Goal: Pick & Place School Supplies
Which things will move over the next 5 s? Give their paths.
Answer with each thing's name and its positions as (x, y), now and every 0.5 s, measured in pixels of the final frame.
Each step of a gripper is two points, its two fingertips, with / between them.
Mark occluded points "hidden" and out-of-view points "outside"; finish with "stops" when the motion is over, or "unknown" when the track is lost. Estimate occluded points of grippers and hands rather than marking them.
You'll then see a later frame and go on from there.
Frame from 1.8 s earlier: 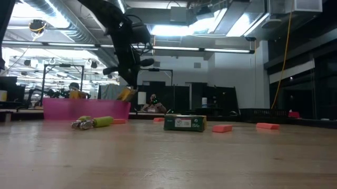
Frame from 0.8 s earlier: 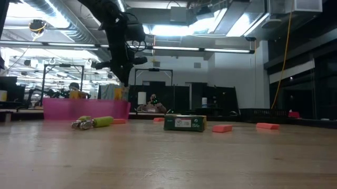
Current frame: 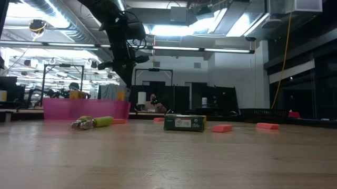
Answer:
yellow crayon box: (185, 123) (185, 123) (185, 123) (185, 123) (185, 123) (185, 123) (185, 123) (185, 123) (185, 123) (185, 123) (181, 112)
robot's left gripper: (129, 84)/(130, 84) (131, 83)/(132, 82) (131, 48)/(131, 47) (140, 48)/(141, 47) (159, 84)/(160, 84) (169, 103)/(169, 103) (169, 106)/(169, 106) (168, 119)/(168, 119) (172, 111)/(172, 111) (169, 114)/(169, 114) (165, 119)/(165, 119)
robot's right gripper: outside outside outside outside/(248, 2) (234, 3)/(240, 14) outside/(247, 6) outside/(249, 4) outside/(254, 1) outside stops

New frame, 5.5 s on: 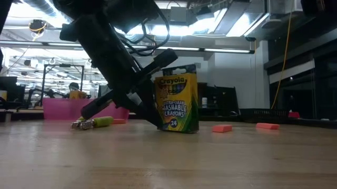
yellow crayon box: (177, 101) (177, 101) (177, 101) (178, 101) (179, 101) (179, 101) (179, 102) (179, 102) (180, 102) (180, 97) (182, 88)
robot's left gripper: (158, 124)/(158, 124) (158, 124)/(158, 124) (158, 123)/(158, 123) (159, 123)/(159, 123) (159, 122)/(159, 122) (160, 122)/(160, 122) (160, 122)/(160, 122) (160, 122)/(160, 122) (160, 122)/(160, 122) (165, 118)/(165, 118) (146, 72)/(146, 72)
robot's right gripper: outside outside (226, 15)/(230, 30) (201, 53)/(210, 62) (190, 57)/(199, 64) (185, 69)/(192, 75) (185, 70)/(190, 74) (185, 70)/(190, 74) (181, 68)/(186, 72) (184, 72)/(184, 73) (200, 56)/(200, 56)

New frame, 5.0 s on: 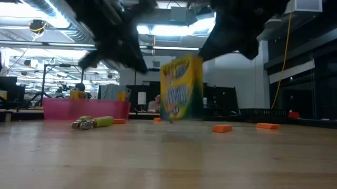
yellow crayon box: (182, 88) (205, 23) (194, 3) (199, 6) (191, 5) (185, 4) (178, 12) (154, 32) (130, 46) (116, 58) (107, 76)
robot's left gripper: (146, 72)/(146, 72) outside outside outside outside outside outside (153, 26)/(153, 26) (123, 21)/(123, 21) (104, 43)/(104, 43) (96, 62)/(96, 62)
robot's right gripper: (200, 56)/(200, 56) outside outside outside outside outside outside outside outside stops

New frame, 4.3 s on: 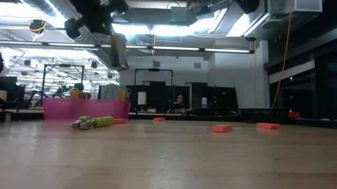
yellow crayon box: (119, 51) (111, 69) (102, 86) (102, 95) (106, 99) (104, 102) (106, 102) (107, 103) (109, 104) stops
robot's left gripper: (111, 35)/(111, 35) (97, 54)/(97, 54) (100, 73)/(100, 73) (101, 77)/(101, 77) (107, 82)/(107, 82) (110, 89)/(110, 89) (110, 86)/(110, 86) (110, 86)/(110, 86) (107, 90)/(107, 90) (110, 84)/(112, 82) (112, 72)/(114, 70)

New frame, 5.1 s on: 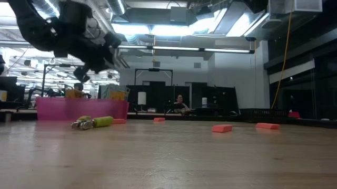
green-handled can opener: (92, 122) (92, 122) (92, 122) (92, 122) (92, 122) (92, 122) (92, 122) (92, 123) (93, 123) (106, 101) (161, 2)
robot's left gripper: (113, 66)/(114, 63) (119, 42)/(119, 38) (84, 73)/(85, 71) (93, 99)/(97, 96) (102, 110)/(108, 108) (109, 127)/(113, 126) (126, 97)/(126, 97) (101, 106)/(106, 104) (103, 127)/(108, 126) (127, 111)/(129, 110) outside

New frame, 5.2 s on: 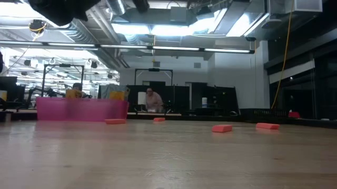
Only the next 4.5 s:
green-handled can opener: hidden hidden hidden hidden hidden hidden (232, 6) (324, 25) hidden hidden
robot's right gripper: outside outside outside outside outside outside (225, 15)/(227, 18) outside outside outside

